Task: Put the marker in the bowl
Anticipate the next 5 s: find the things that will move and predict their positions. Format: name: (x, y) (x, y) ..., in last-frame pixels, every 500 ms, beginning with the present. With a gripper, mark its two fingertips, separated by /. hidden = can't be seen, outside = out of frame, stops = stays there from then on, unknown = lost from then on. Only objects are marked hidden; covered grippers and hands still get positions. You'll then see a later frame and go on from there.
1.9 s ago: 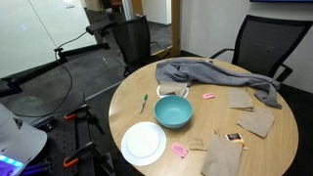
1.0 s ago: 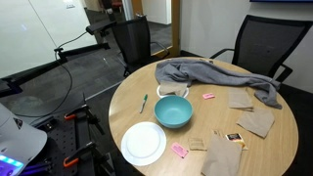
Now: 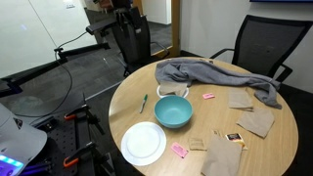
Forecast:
gripper: (139, 39)/(128, 37) (146, 52)/(131, 50) (146, 65)/(130, 63) (146, 76)/(130, 74) (148, 84)/(132, 81) (149, 91)/(133, 88) (150, 91)/(134, 89) (150, 92)/(134, 90) (150, 95)/(135, 93) (150, 99)/(135, 97) (150, 101)/(136, 98)

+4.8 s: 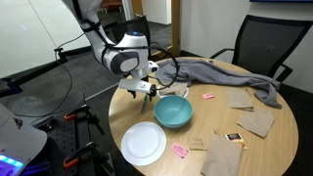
green marker: (144, 104) (144, 104) (143, 102) (143, 101) (145, 94) (150, 87) (159, 89) (167, 98) (171, 105) (173, 110) (174, 114)
gripper: (150, 100)/(136, 97) (149, 102)/(137, 100) (146, 103)/(139, 102) (144, 101)/(141, 101) (148, 93)/(146, 93) (153, 84)/(150, 84) (163, 87)/(160, 87) (173, 95)/(170, 94) (176, 103)/(174, 102) (183, 104)/(173, 100) (182, 94)/(167, 88)

